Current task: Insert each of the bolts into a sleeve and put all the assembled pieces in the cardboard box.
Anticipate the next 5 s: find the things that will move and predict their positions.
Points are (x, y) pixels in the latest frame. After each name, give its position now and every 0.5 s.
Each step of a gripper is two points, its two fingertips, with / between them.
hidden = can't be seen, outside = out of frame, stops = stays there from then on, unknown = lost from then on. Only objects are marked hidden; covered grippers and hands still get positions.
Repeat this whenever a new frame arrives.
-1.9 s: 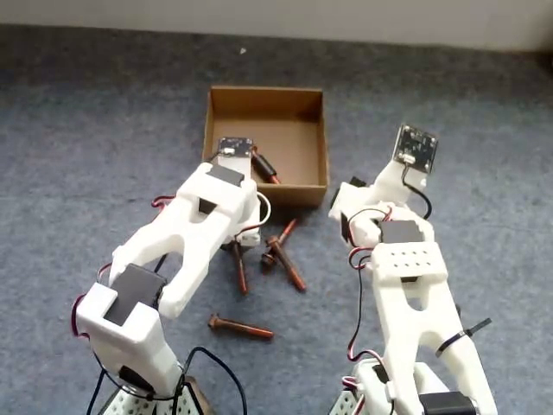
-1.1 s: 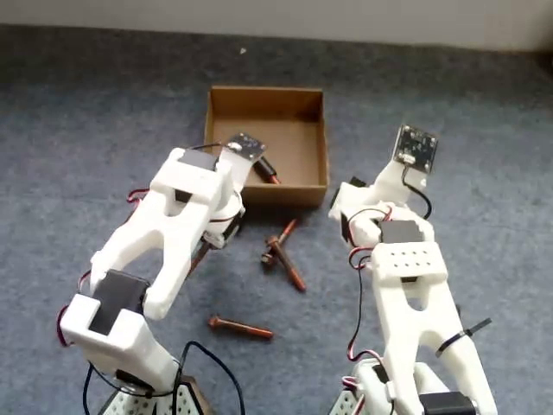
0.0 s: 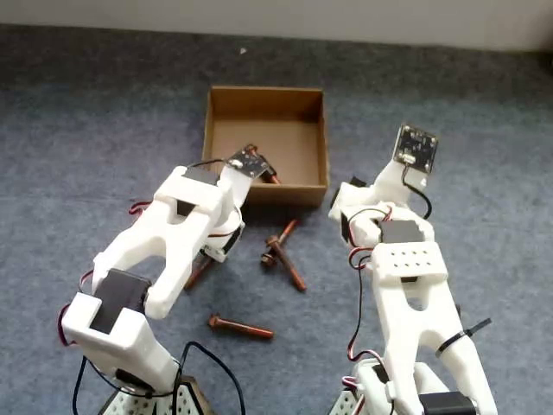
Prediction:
copper bolt: (205, 263) (202, 251) (196, 218) (187, 206) (189, 211) (200, 213) (214, 214) (222, 219) (234, 226) (247, 230) (261, 213)
black sleeve: (355, 188) (343, 199) (314, 208) (277, 220) (247, 232) (228, 238) (229, 239) (232, 239) (237, 236) (247, 233) (260, 212)
left gripper: (203, 246)/(220, 257) (200, 235)/(214, 241) (190, 202)/(207, 204) (178, 191)/(197, 188) (178, 196)/(198, 191) (186, 199)/(207, 195) (192, 203)/(216, 199) (202, 208)/(226, 206) (209, 211)/(234, 212) (189, 211)/(219, 216) (167, 213)/(200, 219)
right gripper: (347, 187)/(362, 194) (334, 199)/(351, 203) (303, 213)/(323, 213) (267, 229)/(286, 223) (239, 242)/(256, 230) (220, 248)/(237, 232) (221, 249)/(238, 232) (223, 250)/(239, 231) (230, 248)/(244, 228) (238, 241)/(256, 224) (250, 217)/(270, 205)

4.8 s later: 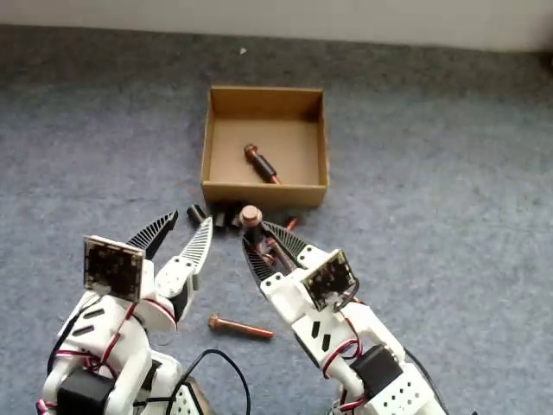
copper bolt: (254, 233) (272, 184) (290, 136) (293, 146) (293, 157) (294, 159) (294, 161) (295, 162) hidden hidden hidden
black sleeve: (253, 232) (271, 182) (289, 132) (293, 140) (293, 151) (294, 153) (294, 155) (295, 156) hidden hidden hidden
black sleeve: (238, 217) (238, 217) (238, 217) (238, 217) hidden hidden hidden (239, 217) (250, 218) (267, 219) (308, 248)
left gripper: (177, 211)/(211, 218) (152, 215)/(183, 219) (126, 220)/(155, 221) (121, 220)/(149, 221) stops
right gripper: (243, 237)/(263, 222) (261, 188)/(281, 178) (279, 139)/(300, 134) (283, 146)/(303, 143) (272, 167)/(293, 164) (253, 188)/(276, 184) (235, 209)/(258, 205) (229, 219)/(250, 215) (241, 220)/(260, 216) (258, 221)/(277, 217) (299, 248)/(318, 243)

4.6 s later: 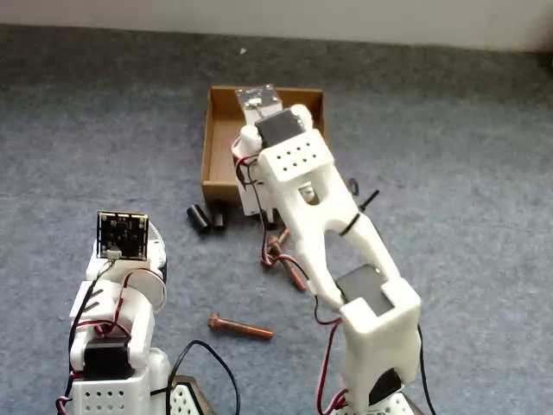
copper bolt: (286, 263) (286, 263) (286, 263) (286, 263) (286, 263) (286, 263) (286, 263) (286, 263) (288, 265) (276, 260) (260, 261)
black sleeve: (270, 220) (310, 250) (318, 261) (319, 262) (321, 248) hidden hidden hidden hidden hidden hidden
left gripper: (121, 220)/(149, 221) (121, 220)/(149, 221) (121, 220)/(149, 221) (121, 220)/(149, 221) (125, 219)/(150, 219) (154, 213)/(166, 212) (225, 217)/(243, 224) (260, 239)/(282, 242) (266, 246)/(288, 247) (269, 244)/(287, 247) (259, 244)/(276, 250)
right gripper: (262, 221)/(280, 217) (301, 251)/(320, 246) (310, 264)/(328, 258) (311, 263)/(329, 258) (317, 244)/(335, 243) (341, 229)/(357, 235) (370, 218)/(385, 227) (377, 217)/(391, 227) stops

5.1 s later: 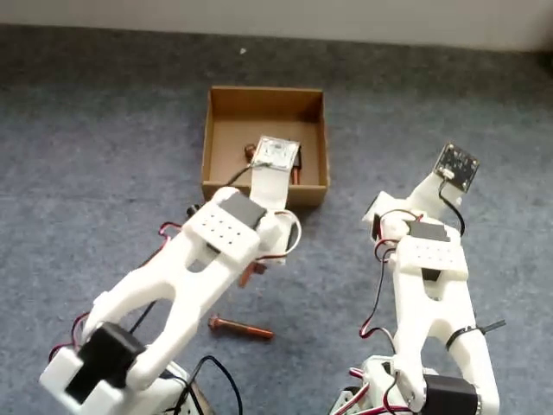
copper bolt: (257, 261) hidden hidden hidden (216, 261) hidden (211, 219) (206, 214) (210, 211) (238, 219) (251, 226)
copper bolt: (269, 247) (247, 250) (226, 252) stops
black sleeve: hidden hidden hidden hidden hidden hidden (320, 231) (282, 240) (256, 246) stops
left gripper: (257, 244)/(273, 251) (238, 243)/(254, 251) (219, 242)/(236, 252) (219, 244)/(234, 253) (218, 241)/(232, 249) (214, 222)/(230, 228) (204, 206)/(221, 210) (198, 201)/(216, 203) (202, 197)/(220, 198) (228, 204)/(248, 209) (242, 209)/(262, 216)
right gripper: (377, 217)/(391, 227) (377, 217)/(391, 227) (377, 217)/(391, 227) (377, 217)/(391, 227) (374, 216)/(388, 225) (354, 215)/(370, 222) (309, 229)/(329, 229) (270, 239)/(291, 231) (243, 245)/(264, 233) stops

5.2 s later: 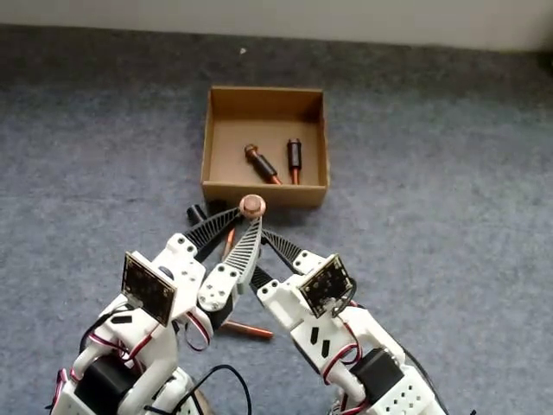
copper bolt: (251, 226) (254, 233) (256, 241) (256, 243) (265, 241) (288, 229) (283, 203) (278, 177) (275, 158) (280, 163) (279, 163)
black sleeve: (254, 244) (255, 243) (256, 242) (255, 240) (265, 237) (288, 224) (283, 199) (278, 174) (274, 154) hidden hidden
left gripper: (242, 209)/(262, 216) (244, 216)/(264, 224) (247, 224)/(265, 232) (242, 224)/(265, 235) (220, 222)/(256, 237) (179, 221)/(220, 226) (150, 223)/(189, 226) (121, 224)/(157, 226) (96, 226)/(131, 226) (89, 227)/(125, 226) (86, 227)/(121, 227)
right gripper: (242, 246)/(262, 229) (243, 244)/(264, 228) (244, 243)/(267, 226) (246, 242)/(268, 224) (256, 237)/(279, 220) (276, 216)/(300, 209) (271, 196)/(294, 189) (266, 175)/(288, 169) (263, 161)/(286, 154) (260, 173)/(289, 164) (233, 198)/(260, 189)

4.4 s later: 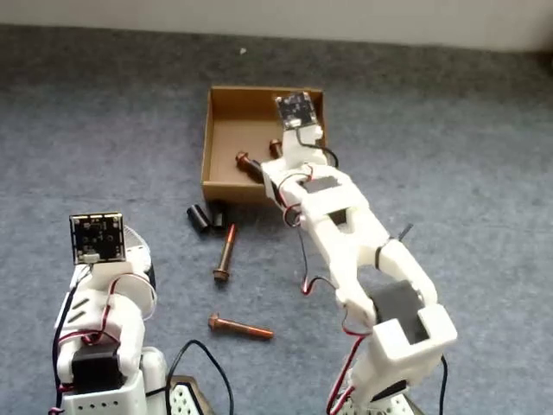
black sleeve: (219, 216) hidden hidden hidden (232, 227) (243, 227) (261, 250) (280, 270) (286, 278) (287, 277) hidden
left gripper: (90, 227)/(125, 226) (86, 227)/(122, 227) (83, 228)/(118, 228) (82, 228)/(118, 228) (82, 228)/(118, 228) (82, 228)/(118, 228) (82, 228)/(118, 228) (82, 228)/(118, 228) (82, 228)/(118, 228) (90, 230)/(125, 232) (127, 237)/(162, 249)
right gripper: (265, 169)/(295, 159) (239, 193)/(266, 184) (212, 217)/(237, 209) (208, 224)/(229, 216) (216, 227)/(236, 222) (233, 230)/(252, 224) (251, 252)/(270, 246) (271, 275)/(290, 268) (276, 281)/(296, 274) (282, 276)/(301, 270) (307, 253)/(326, 251)

